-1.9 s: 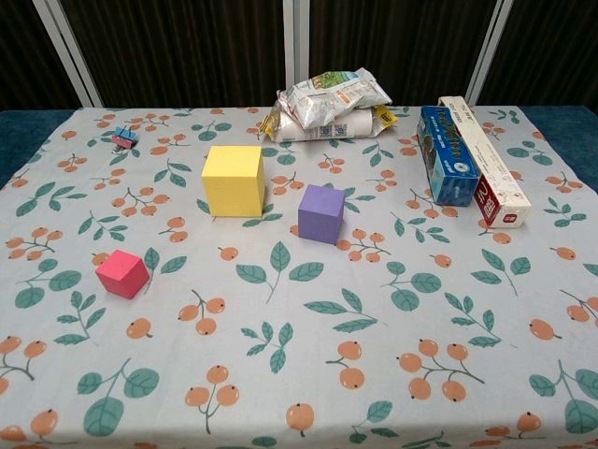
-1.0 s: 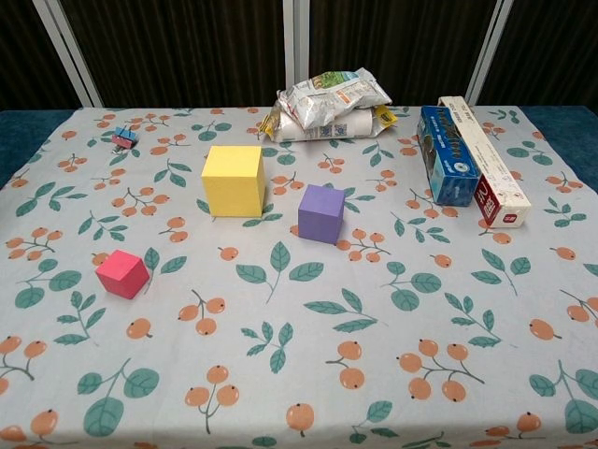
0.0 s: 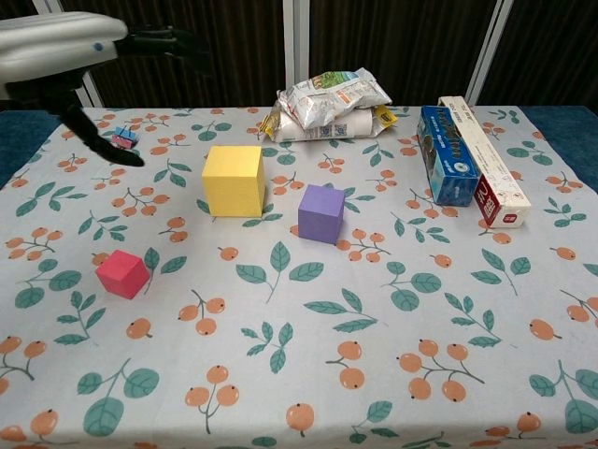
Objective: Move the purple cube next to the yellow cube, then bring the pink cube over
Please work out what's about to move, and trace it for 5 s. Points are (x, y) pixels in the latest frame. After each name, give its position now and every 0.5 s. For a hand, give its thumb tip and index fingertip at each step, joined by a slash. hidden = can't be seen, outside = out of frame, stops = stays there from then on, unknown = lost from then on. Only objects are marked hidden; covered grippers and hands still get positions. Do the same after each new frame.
purple cube: (321, 214) (321, 214) (321, 214) (324, 212) (304, 217) (263, 225) (244, 227) stops
five-fingered robot hand: (141, 164)/(207, 73) (249, 213)/(326, 152) (284, 227)/(347, 175) (301, 223)/(346, 181) (288, 227)/(325, 190) (243, 237)/(287, 201) (223, 237)/(269, 208) (222, 232)/(273, 202) (217, 230)/(281, 189) (217, 253)/(276, 227) (216, 265)/(271, 249)

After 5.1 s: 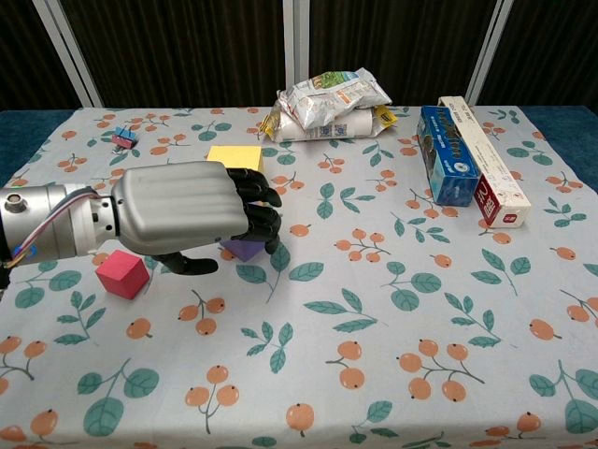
purple cube: (243, 227) (234, 224) (228, 225) (227, 225) (230, 224) (237, 219) (237, 219) (237, 220) (237, 220) (235, 217) (231, 212)
five-fingered robot hand: (216, 267)/(270, 252) (186, 267)/(239, 253) (169, 265)/(222, 247) (167, 243)/(231, 190) (194, 225)/(266, 161) (213, 216)/(288, 159) (211, 217)/(281, 156) (237, 226)/(312, 152) (265, 239)/(342, 175) (249, 231)/(322, 177) (243, 227)/(312, 178)

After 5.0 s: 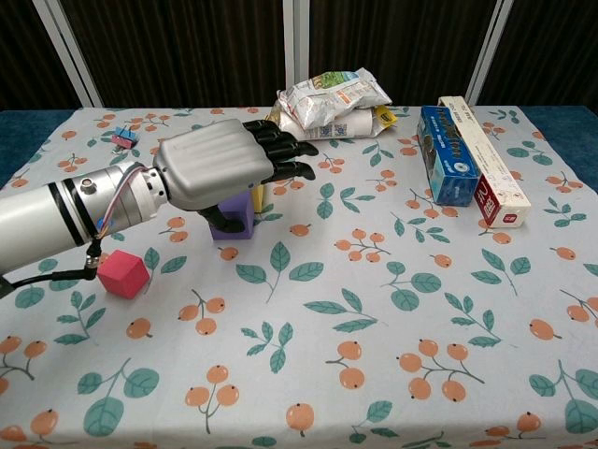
pink cube: (122, 274) (122, 274) (122, 274) (122, 274) (122, 274) (121, 259) (197, 246) (237, 243) stops
five-fingered robot hand: (243, 227)/(312, 178) (205, 219)/(278, 152) (103, 266)/(167, 218) (99, 292)/(160, 244) (103, 288)/(142, 255) (106, 270)/(136, 243) (178, 251)/(212, 236) (220, 245)/(255, 237) (221, 245)/(257, 238) (211, 243)/(260, 226) (223, 261)/(286, 229)

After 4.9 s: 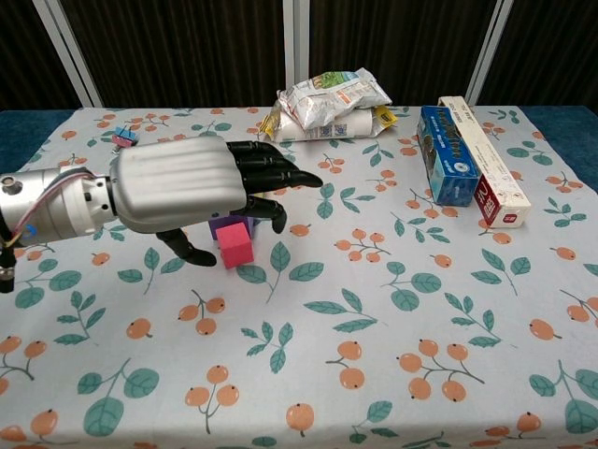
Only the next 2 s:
pink cube: (235, 245) (235, 245) (232, 240) (227, 235) (226, 235)
five-fingered robot hand: (214, 262)/(278, 231) (258, 255)/(318, 223) (245, 254)/(304, 223) (233, 248)/(290, 216) (225, 239)/(282, 198)

